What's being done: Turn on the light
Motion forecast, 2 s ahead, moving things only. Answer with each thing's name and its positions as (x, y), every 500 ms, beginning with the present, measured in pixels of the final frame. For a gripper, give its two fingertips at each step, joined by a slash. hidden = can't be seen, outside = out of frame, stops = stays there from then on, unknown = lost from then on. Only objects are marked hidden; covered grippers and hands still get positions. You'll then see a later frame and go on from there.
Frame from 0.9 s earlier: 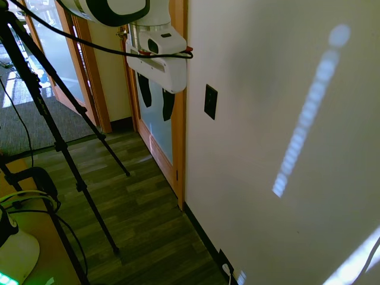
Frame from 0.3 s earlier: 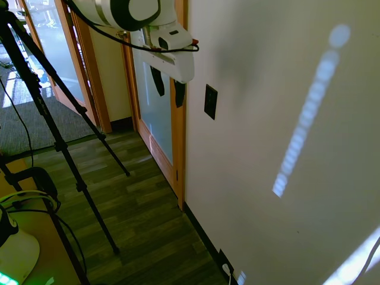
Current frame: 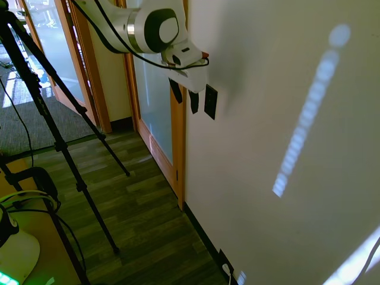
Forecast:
white robot gripper with black fingers: (180, 103)/(194, 113) (194, 101)/(207, 111) (203, 105)/(211, 109) (205, 102)/(211, 106) (208, 99)/(212, 102)

